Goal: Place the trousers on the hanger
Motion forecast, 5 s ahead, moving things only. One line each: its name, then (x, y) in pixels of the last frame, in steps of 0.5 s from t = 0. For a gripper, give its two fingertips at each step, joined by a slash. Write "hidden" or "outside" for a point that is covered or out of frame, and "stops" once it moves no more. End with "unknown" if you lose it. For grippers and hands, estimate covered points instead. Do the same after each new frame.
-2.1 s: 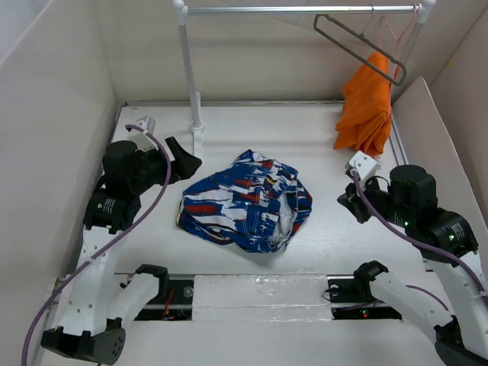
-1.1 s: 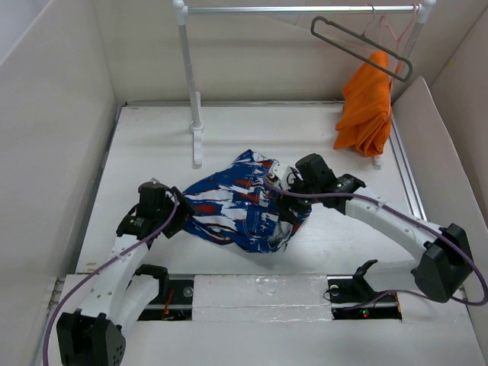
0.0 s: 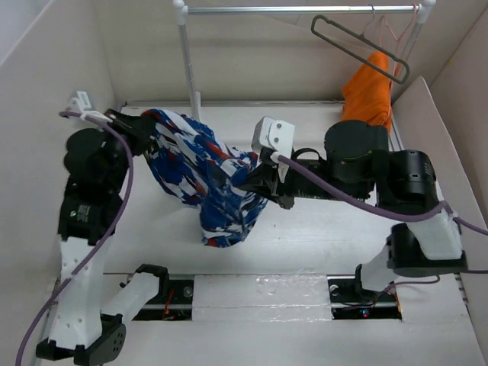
blue patterned trousers: (211, 175) (219, 178) (233, 188) (239, 189) (245, 191) (247, 186) (261, 192) (275, 219) (273, 228) stops
robot's left gripper: (150, 116)/(151, 114) (170, 97)/(175, 95) (195, 162)/(214, 157) (199, 217)/(214, 212) (203, 220)/(219, 215) (203, 200)/(205, 199) (189, 171)/(191, 170) (182, 190)/(202, 183) (176, 196)/(196, 182) (175, 199)/(191, 177) (181, 183)/(183, 180)
robot's right gripper: (240, 183)/(240, 183) (305, 137)/(305, 137) (323, 169)/(323, 169) (333, 219)/(333, 218) (308, 216)/(324, 212) (313, 203)/(313, 203) (371, 182)/(372, 182) (350, 223)/(354, 220) (349, 201)/(349, 201) (355, 197)/(379, 196) (371, 208)/(392, 217)

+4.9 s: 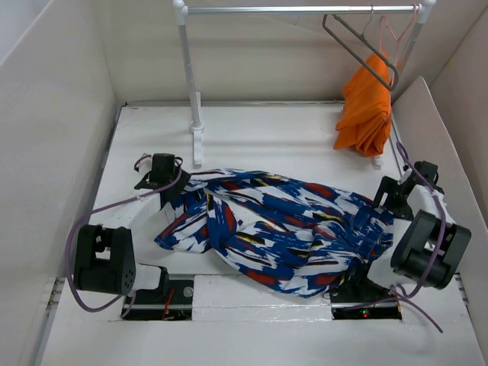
blue patterned trousers: (275, 229) (269, 226) (274, 214) (274, 214) (272, 208) (271, 208) (271, 208) (270, 206) (266, 203) stops
robot's left gripper: (180, 188)/(187, 178) (164, 168)/(165, 166) (138, 152)/(140, 150) (144, 162)/(162, 151) (147, 160)/(164, 149) (158, 213)/(166, 207) (152, 211)/(161, 204) (153, 189)/(154, 187) (132, 130)/(134, 128) (142, 170)/(160, 157) (163, 204)/(182, 186)
robot's right gripper: (373, 207)/(394, 215) (373, 201)/(373, 201) (385, 175)/(385, 175) (382, 171)/(382, 171) (358, 169)/(358, 169) (328, 201)/(339, 197) (318, 208)/(328, 201) (315, 210)/(325, 203) (310, 195)/(320, 188) (318, 187)/(318, 187) (274, 210)/(282, 196)

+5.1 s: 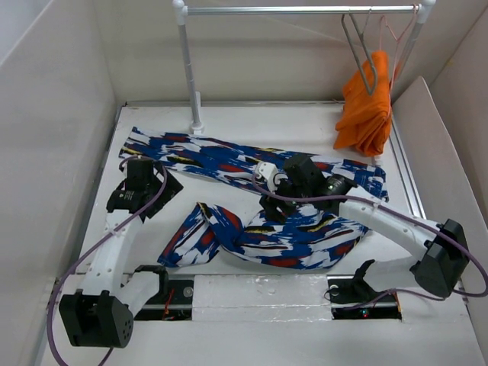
blue patterned trousers: (265, 201) (265, 201) (265, 201) (269, 194) (272, 189) (269, 194) (268, 195) (266, 196) (260, 195) (246, 191) (243, 192)
robot's left gripper: (161, 205)/(180, 188) (198, 167)/(220, 154) (199, 216)/(215, 201) (214, 191)/(215, 189) (198, 177)/(200, 175) (215, 203)/(219, 201) (249, 195)/(275, 190) (170, 217)/(179, 196) (170, 206)/(171, 204) (140, 173)/(141, 171) (138, 193)/(158, 179)
robot's right gripper: (266, 217)/(272, 203) (280, 217)/(286, 206) (294, 221)/(299, 213) (307, 208)/(314, 202) (311, 219)/(318, 215) (312, 215)/(319, 211) (314, 207)/(319, 203) (303, 216)/(307, 212) (298, 221)/(303, 215) (302, 224)/(310, 217) (308, 218)/(320, 210)

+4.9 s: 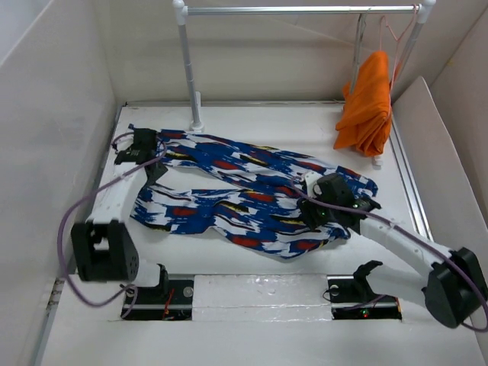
robot's left gripper: (141, 188)/(156, 177) (201, 162)/(220, 156) (286, 239)/(305, 252) (298, 246)/(300, 247) (294, 228)/(296, 229) (298, 229)/(310, 237) (330, 233)/(345, 252) (326, 231)/(327, 233) (293, 194)/(295, 195) (299, 206)/(300, 206) (300, 206)/(301, 206)
robot's right gripper: (305, 220)/(315, 212) (340, 200)/(360, 199) (355, 205)/(366, 207) (360, 192)/(360, 192) (360, 179)/(365, 180) (366, 188)/(366, 188) (364, 181)/(373, 181) (356, 168)/(364, 167) (338, 201)/(338, 201) (321, 207)/(330, 202) (311, 200)/(320, 192)

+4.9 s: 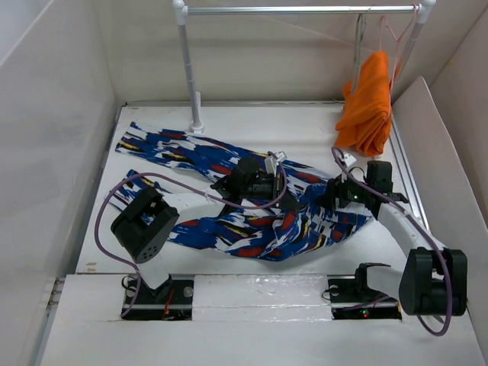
blue patterned trousers: (239, 197) (240, 197) (243, 204) (247, 213) (248, 213) (241, 209) (248, 199) (249, 198) (249, 198) (250, 201) (250, 204)
robot's left gripper: (300, 206)/(301, 206) (298, 206)/(300, 206) (275, 180)/(286, 181) (259, 182)/(277, 184) (228, 173)/(245, 167) (220, 173)/(236, 165) (283, 202)/(300, 207) (332, 225)/(348, 235) (343, 226)/(353, 233) (351, 241)/(357, 246) (344, 239)/(344, 239)
robot's right gripper: (314, 200)/(323, 193) (304, 200)/(305, 199) (323, 243)/(325, 242) (323, 233)/(341, 221) (358, 211)/(383, 216) (340, 198)/(356, 200) (360, 161)/(375, 163) (374, 192)/(374, 192) (362, 214)/(373, 217) (358, 218)/(372, 221) (362, 217)/(362, 217)

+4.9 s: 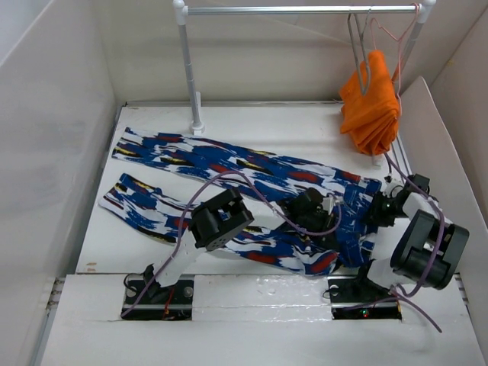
blue patterned trousers: (251, 205) (249, 200) (250, 199) (250, 198) (253, 196) (255, 194) stops
robot's left gripper: (339, 250)/(340, 250) (354, 242)/(361, 242) (315, 188)/(331, 193) (187, 193)/(203, 180) (133, 198)/(145, 180) (109, 229)/(114, 209) (113, 233)/(116, 220) (117, 216)/(118, 214) (101, 189)/(102, 187) (123, 172)/(124, 170) (127, 164)/(128, 163)
robot's right gripper: (361, 220)/(364, 221) (361, 203)/(361, 203) (374, 180)/(390, 184) (363, 204)/(370, 207) (376, 181)/(385, 185) (338, 198)/(344, 198) (324, 218)/(332, 216) (324, 235)/(335, 232) (324, 234)/(334, 231) (366, 230)/(378, 236) (364, 239)/(376, 250)

